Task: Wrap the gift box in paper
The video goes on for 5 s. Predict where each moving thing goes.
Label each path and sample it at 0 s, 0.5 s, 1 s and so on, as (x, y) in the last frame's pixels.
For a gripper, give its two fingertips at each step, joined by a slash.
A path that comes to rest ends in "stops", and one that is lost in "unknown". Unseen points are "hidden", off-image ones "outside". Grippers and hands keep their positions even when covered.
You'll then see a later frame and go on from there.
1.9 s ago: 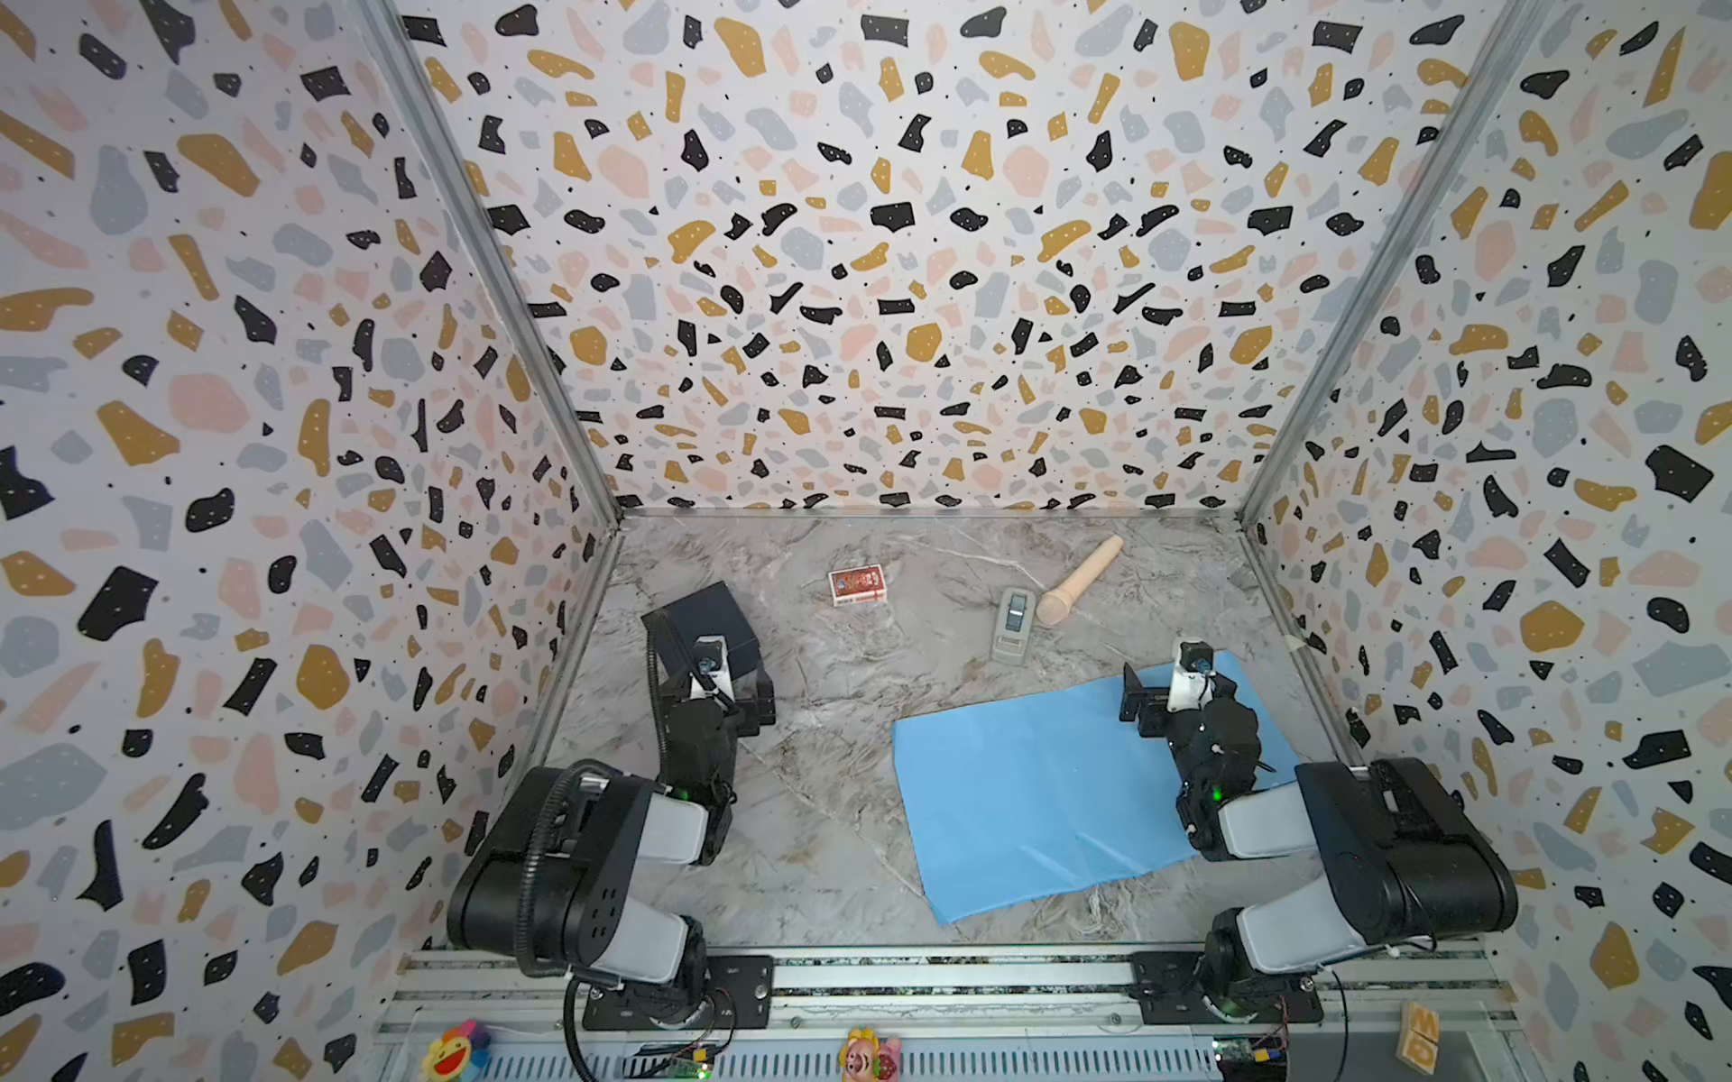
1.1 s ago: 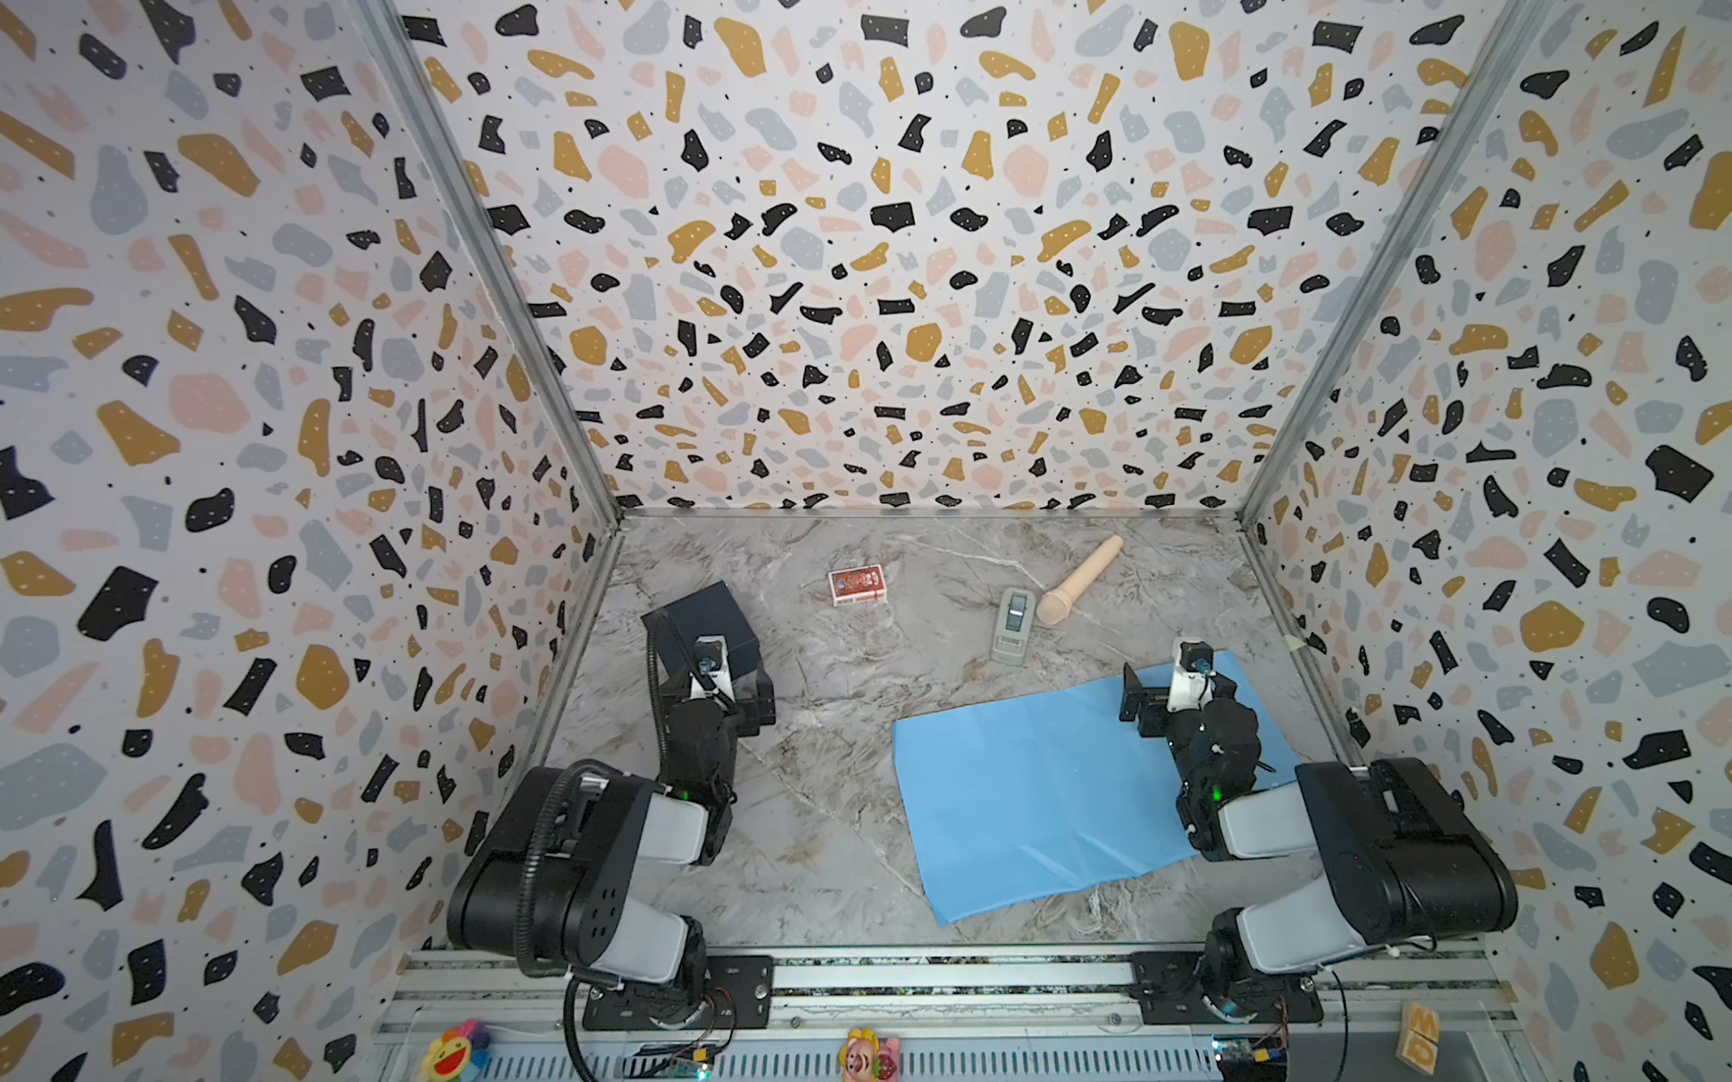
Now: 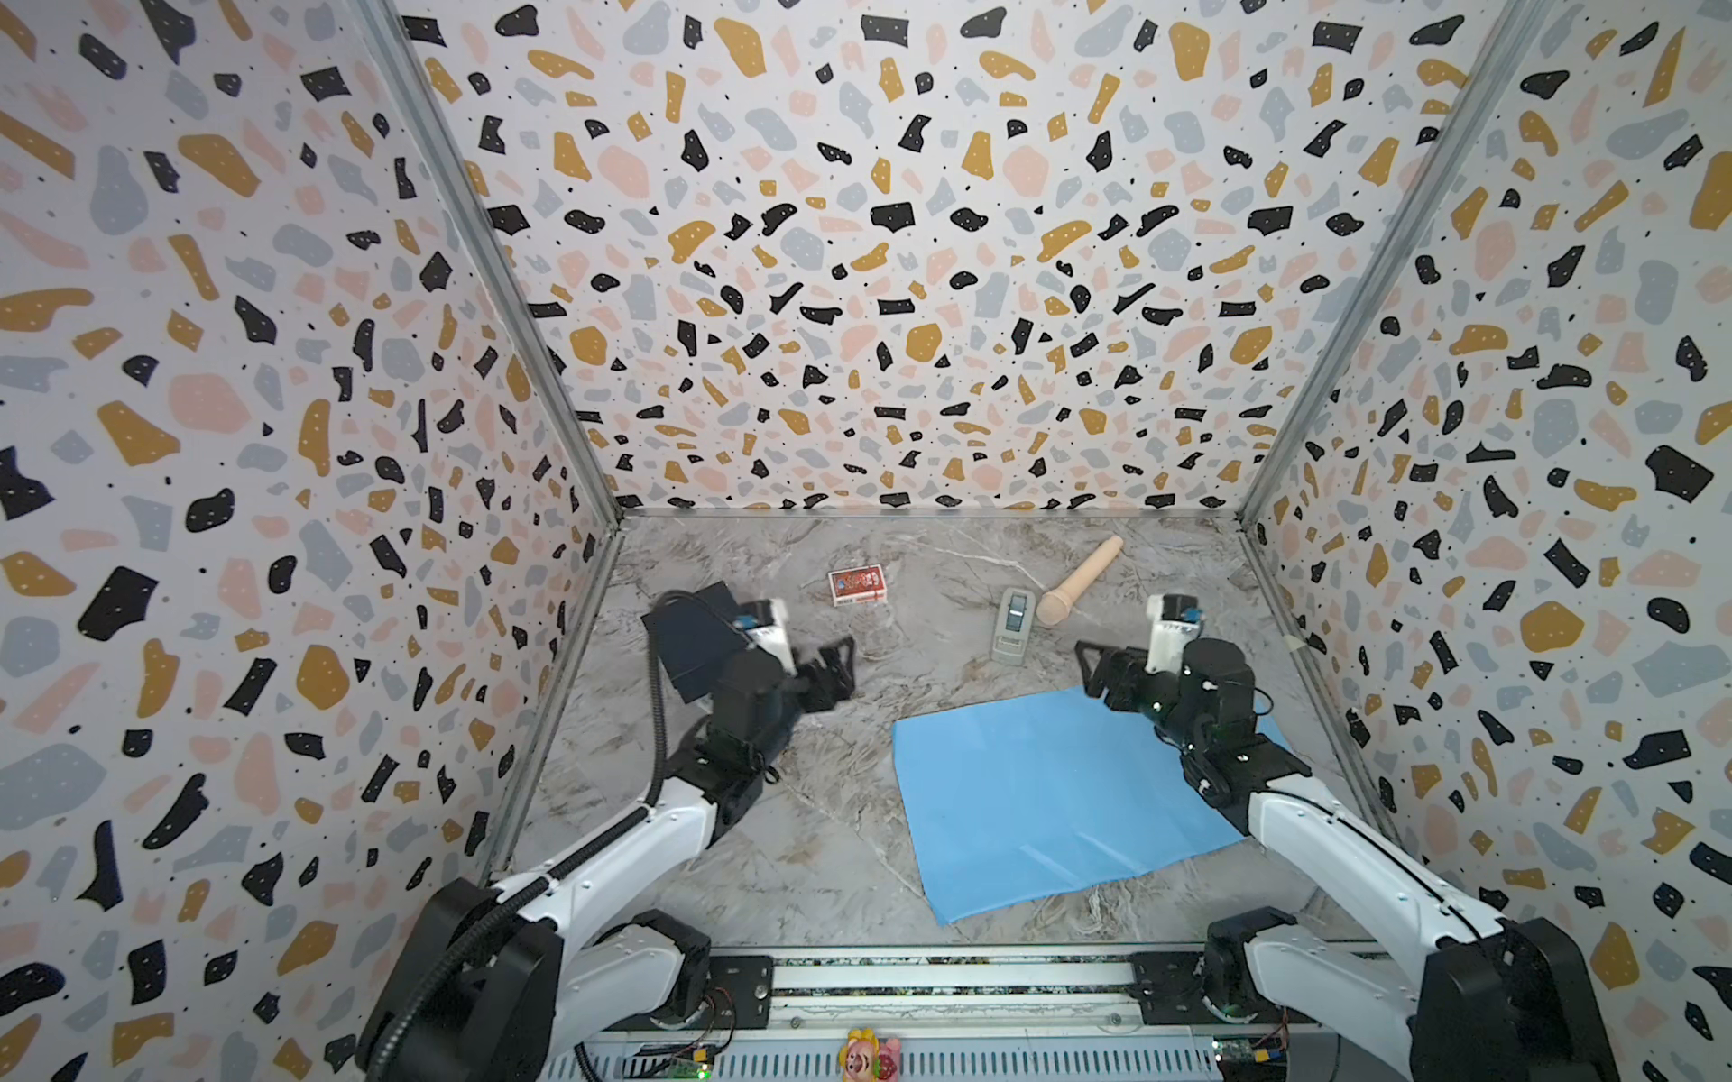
dark navy gift box: (704, 638) (704, 638) (704, 638) (704, 638) (704, 638) (743, 630) (776, 625) (841, 629) (868, 627) (877, 625) (923, 628)
blue wrapping paper: (1088, 784) (1086, 781) (1056, 783) (989, 777) stops
robot's left gripper: (793, 643)/(843, 634) (960, 778)/(1000, 784) (893, 752)/(933, 755) (782, 717)/(835, 706) (598, 651)/(650, 605) (685, 640)/(726, 614) (734, 632)/(767, 617) (792, 633)/(824, 627) (824, 618)/(865, 611) (838, 630)/(872, 617) (890, 646)/(923, 636)
robot's right gripper: (1083, 641)/(1127, 647) (1063, 757)/(1103, 767) (1005, 789)/(1036, 794) (931, 760)/(962, 755) (933, 753)/(966, 740) (955, 734)/(987, 726) (935, 686)/(965, 685) (931, 655)/(962, 657) (918, 622)/(952, 627) (894, 625)/(915, 632) (942, 618)/(961, 625)

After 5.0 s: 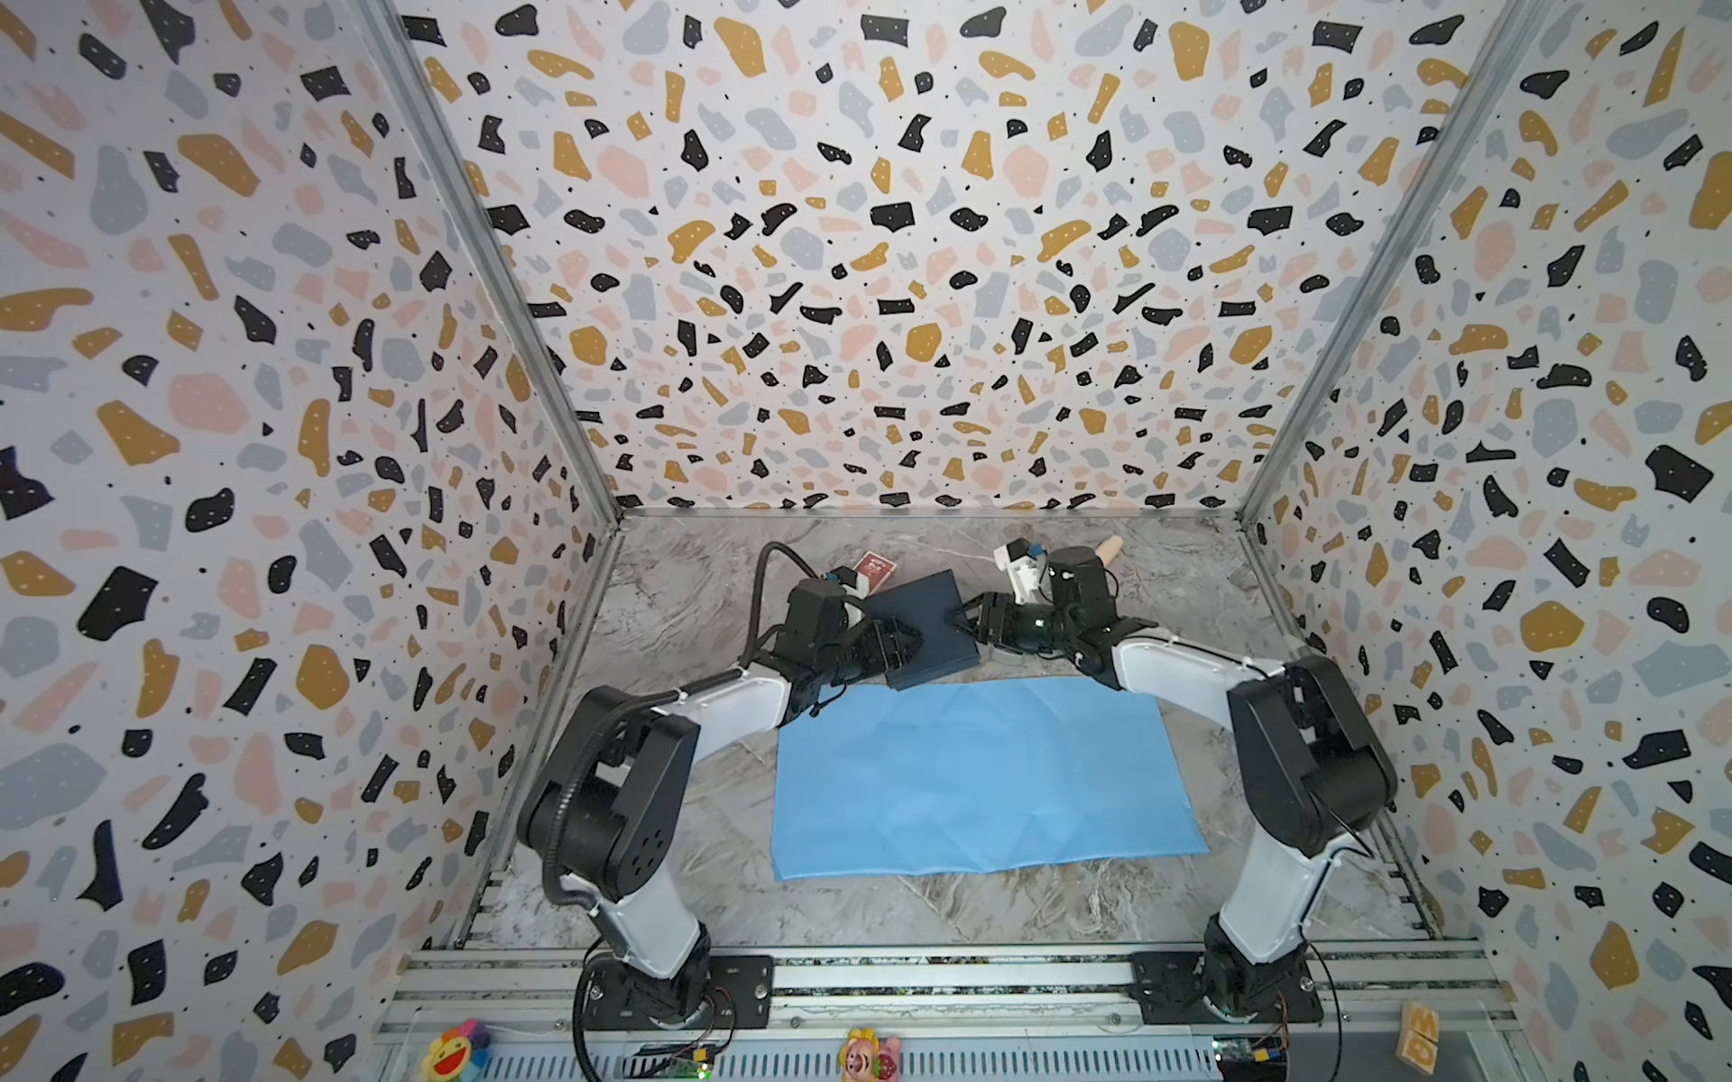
dark navy gift box: (923, 628) (952, 728) (968, 745) (982, 750) (978, 751) (961, 749) stops
robot's left gripper: (890, 647)/(923, 636) (915, 747)/(951, 741) (934, 763)/(969, 757) (944, 765)/(980, 760) (862, 769)/(899, 757) (824, 734)/(858, 720) (849, 724)/(886, 714) (892, 738)/(926, 730) (901, 739)/(933, 729) (876, 731)/(916, 722) (873, 706)/(914, 706)
robot's right gripper: (942, 618)/(961, 625) (975, 735)/(996, 743) (991, 757)/(1015, 767) (1002, 728)/(1030, 739) (1056, 717)/(1092, 732) (1036, 761)/(1063, 773) (1045, 743)/(1080, 752) (1035, 745)/(1066, 752) (1036, 743)/(1067, 750) (1044, 733)/(1090, 743) (1093, 772)/(1155, 801)

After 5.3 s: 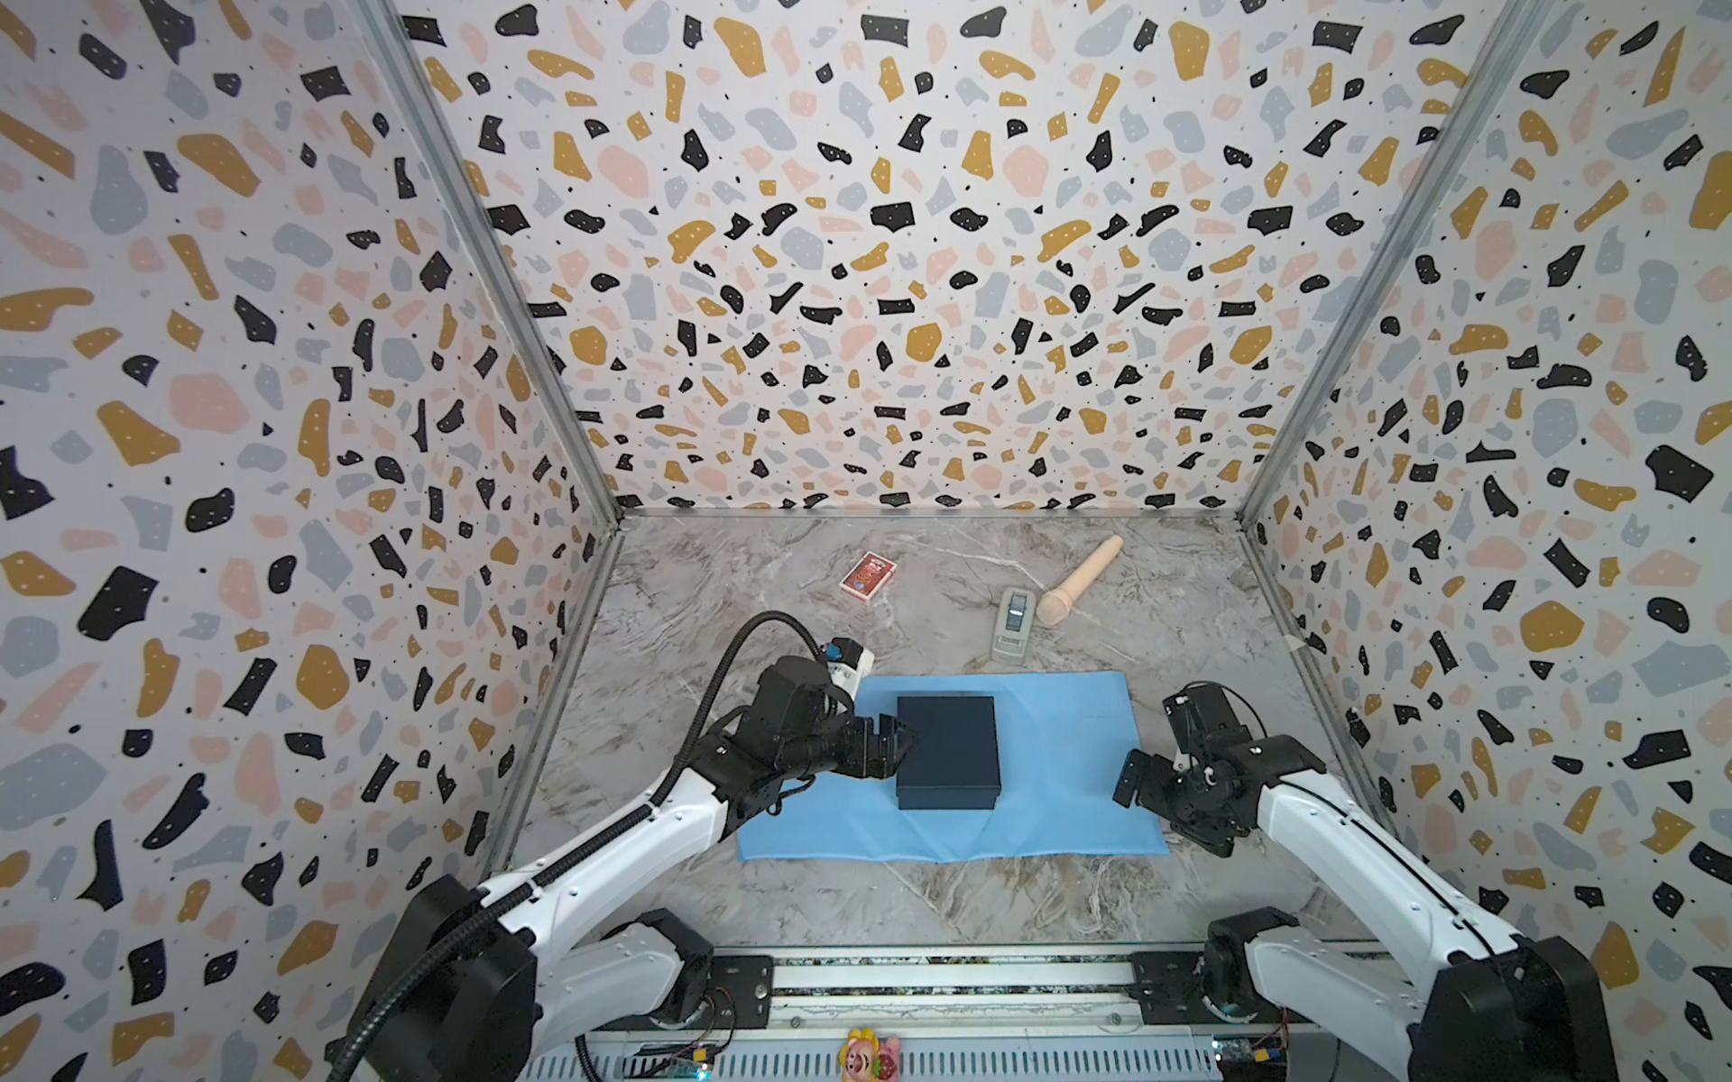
blue wrapping paper: (947, 768) (947, 768) (944, 766) (942, 766) (904, 763) (890, 760) stops
robot's left gripper: (872, 724)/(918, 733) (871, 722)/(918, 731) (874, 713)/(921, 722) (879, 721)/(928, 733) (908, 705)/(952, 704) (951, 692)/(989, 684) (968, 695)/(976, 693) (963, 690)/(963, 690) (913, 701)/(913, 701) (903, 706)/(903, 706) (896, 711)/(897, 711)
robot's right gripper: (1114, 790)/(1178, 827) (1103, 813)/(1160, 851) (1096, 788)/(1132, 813) (1118, 789)/(1127, 795) (1034, 768)/(1036, 768) (976, 787)/(977, 787) (967, 786)/(968, 785) (960, 774)/(993, 762) (987, 731)/(1031, 726) (962, 731)/(1007, 732) (955, 738)/(997, 740)

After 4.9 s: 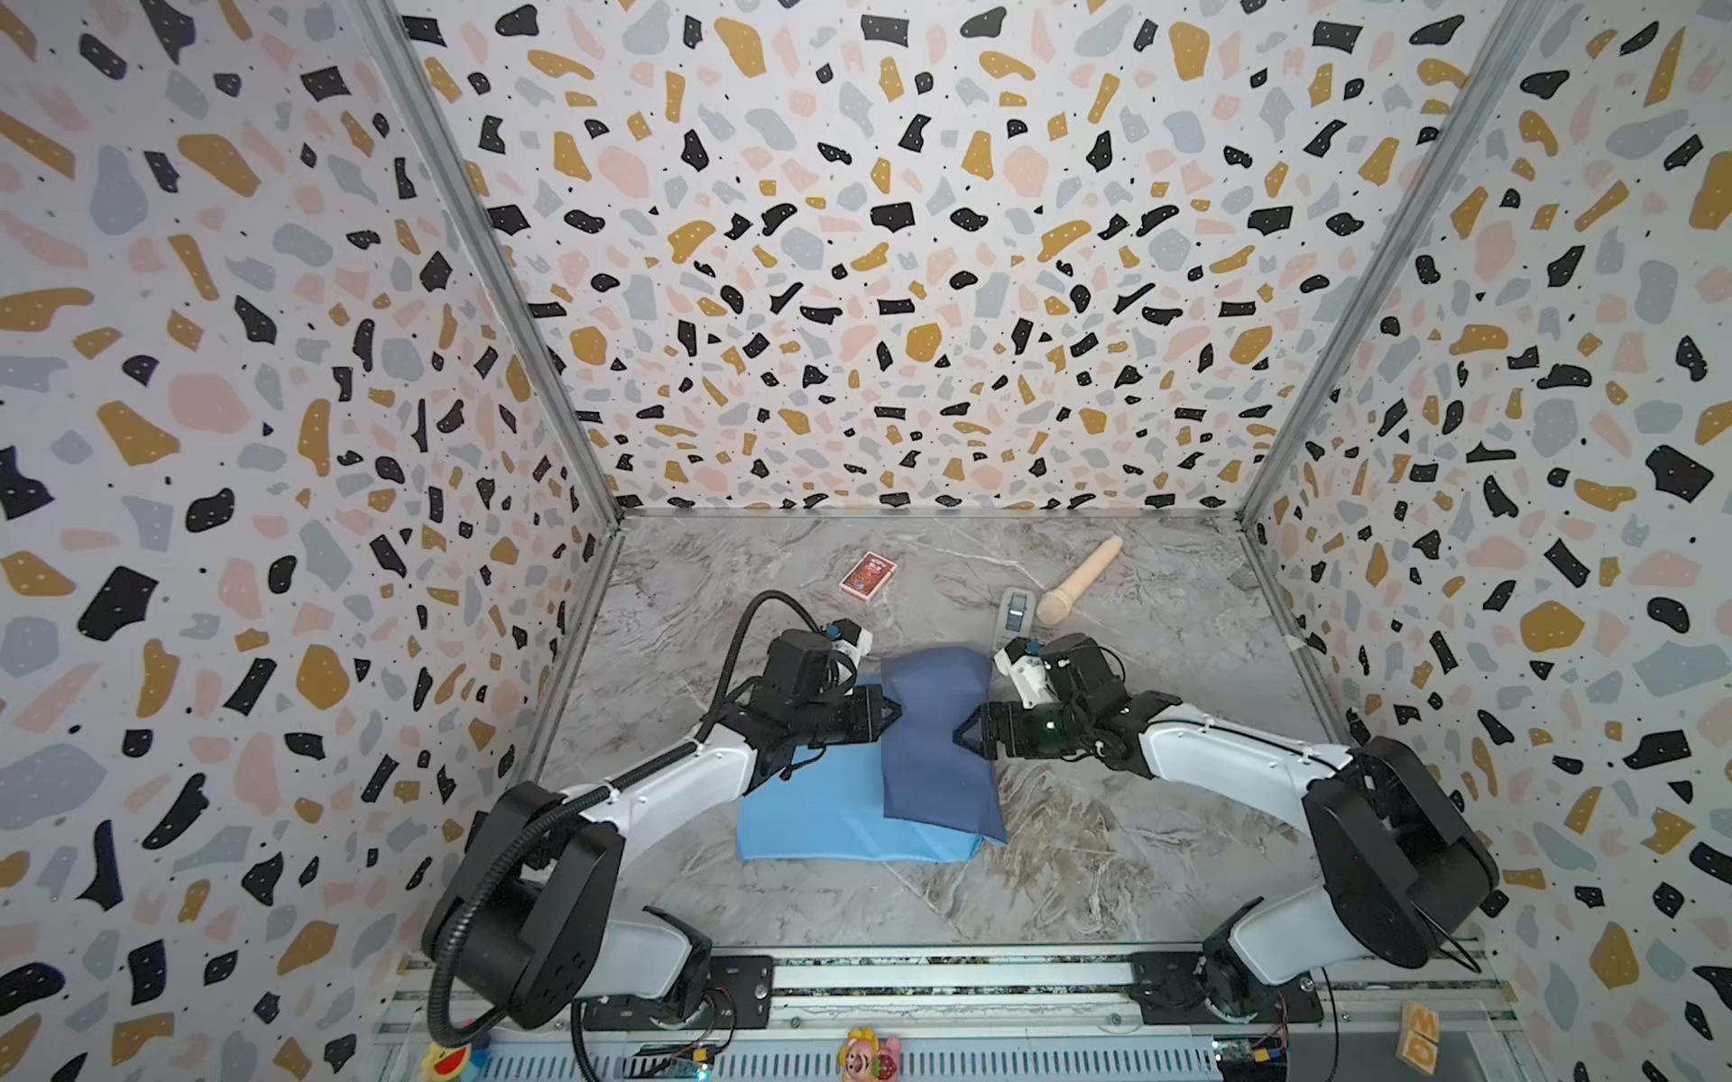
robot's left gripper: (900, 708)/(900, 708) (871, 720)/(903, 716) (891, 756)/(922, 753) (900, 750)/(917, 749) stops
robot's right gripper: (954, 735)/(997, 736) (956, 744)/(998, 746) (952, 744)/(994, 745) (955, 734)/(997, 733) (954, 725)/(992, 724) (946, 715)/(984, 713) (958, 716)/(1000, 711) (966, 719)/(1007, 716) (992, 752)/(1031, 753) (989, 759)/(1026, 762) (980, 739)/(1012, 751)

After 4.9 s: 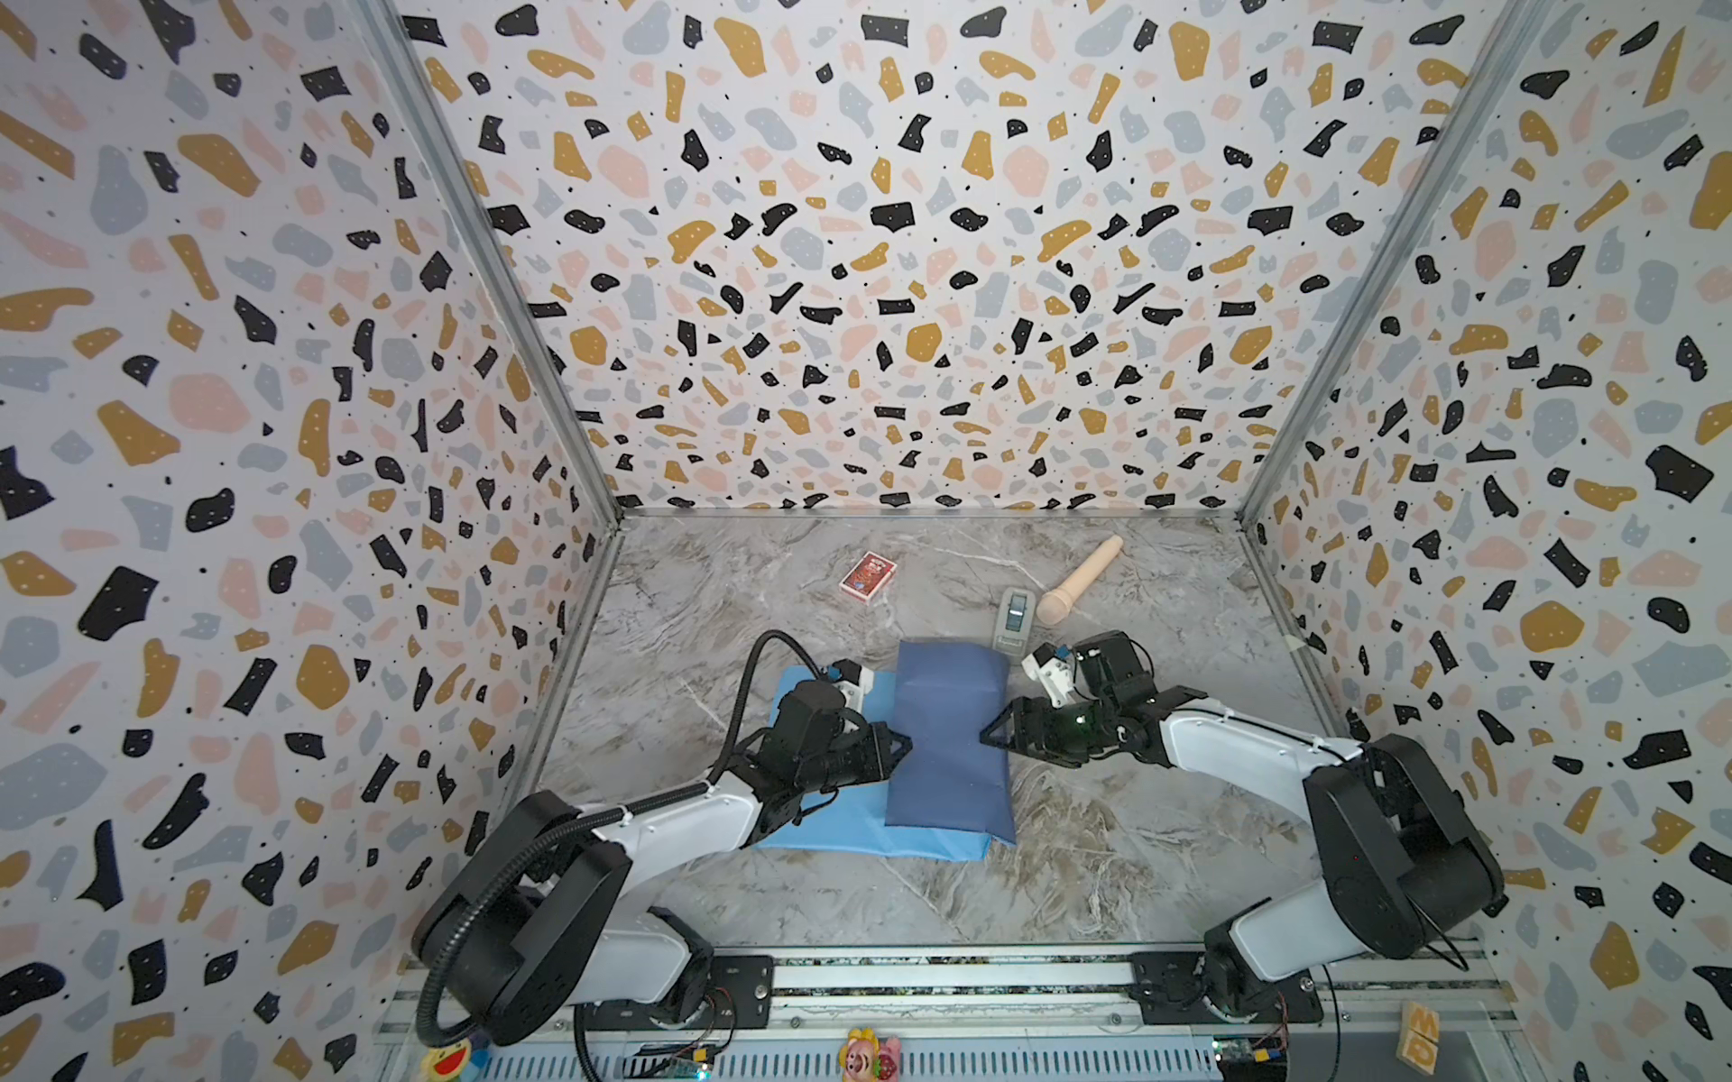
robot's left gripper: (907, 746)/(910, 745) (906, 746)/(910, 745) (891, 746)/(925, 739) (901, 737)/(924, 733) (906, 737)/(921, 735) (900, 739)/(922, 736) (870, 731)/(907, 724) (754, 757)/(802, 733) (768, 775)/(809, 752) (804, 776)/(839, 755) (811, 738)/(842, 726)

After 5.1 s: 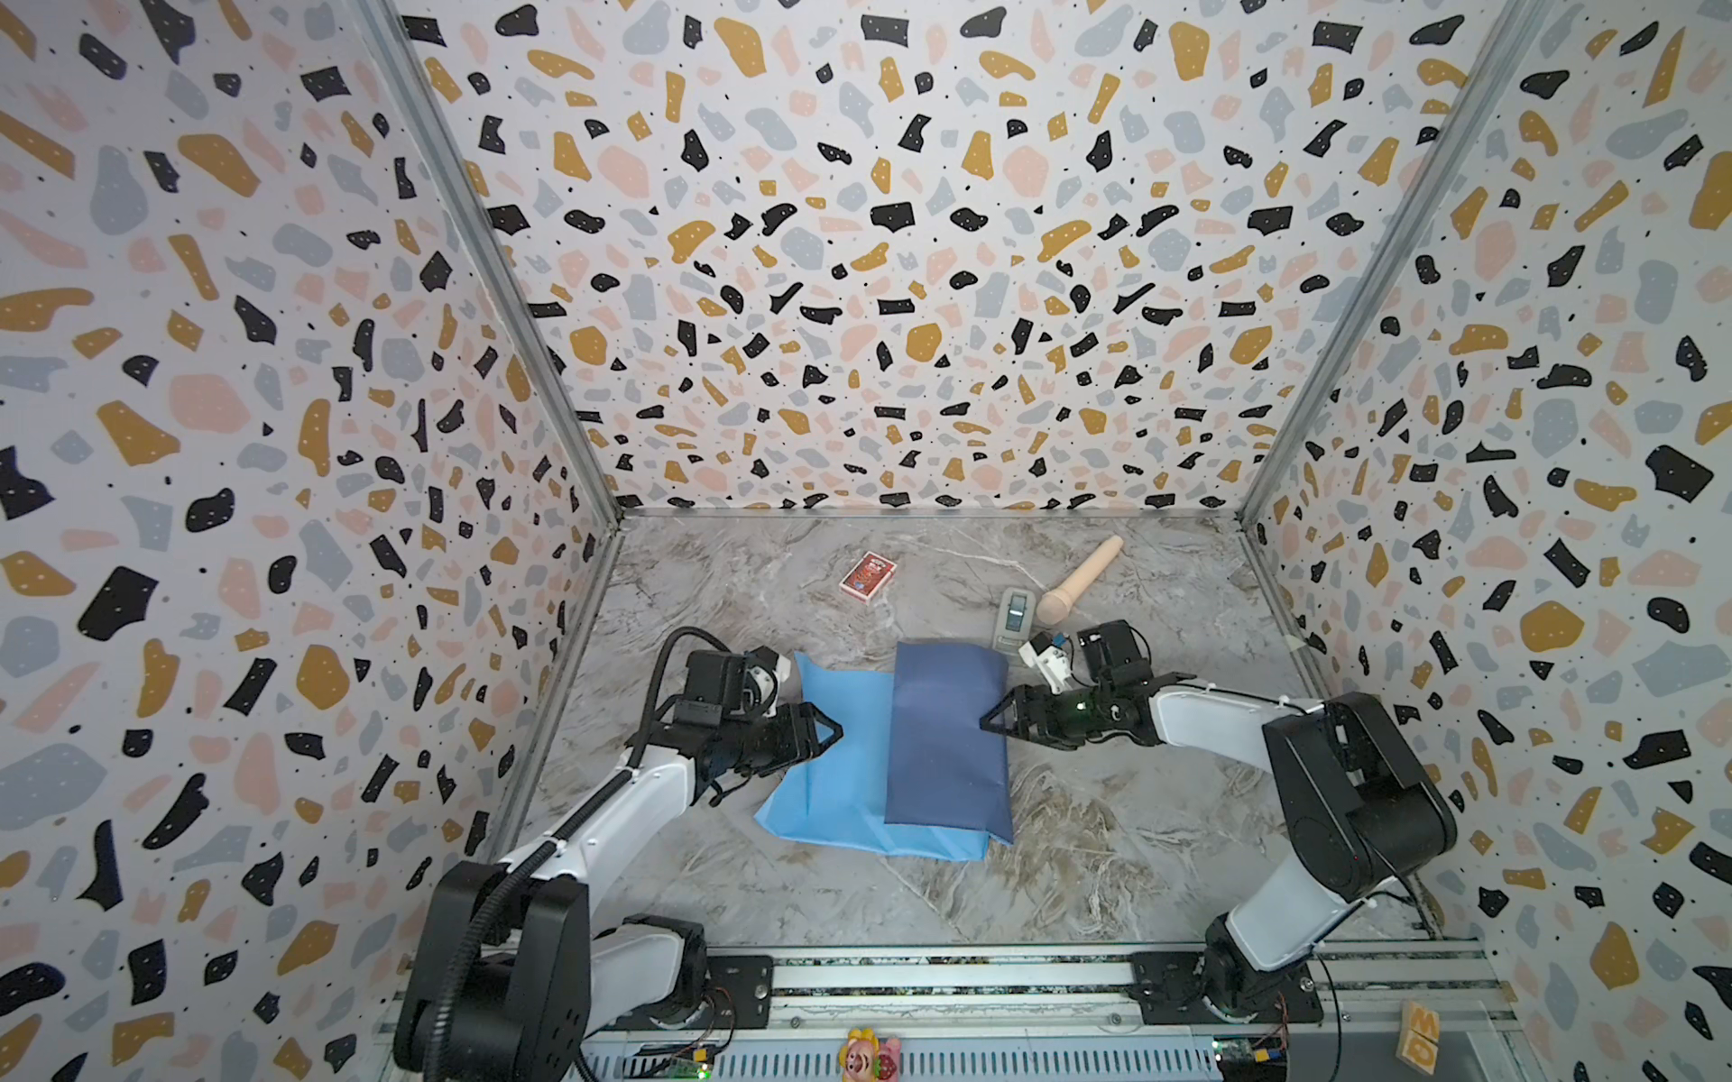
blue wrapping paper: (893, 752) (890, 752) (890, 752) (890, 752) (893, 752) (908, 752) (939, 752) stops
robot's left gripper: (810, 739)/(840, 728) (797, 746)/(815, 740) (794, 737)/(809, 734) (800, 734)/(811, 732) (800, 724)/(800, 724) (843, 707)/(843, 707) (921, 713)/(921, 713) (949, 733)/(949, 733) (961, 737)/(961, 737) (982, 726)/(982, 726) (980, 729)/(980, 729)

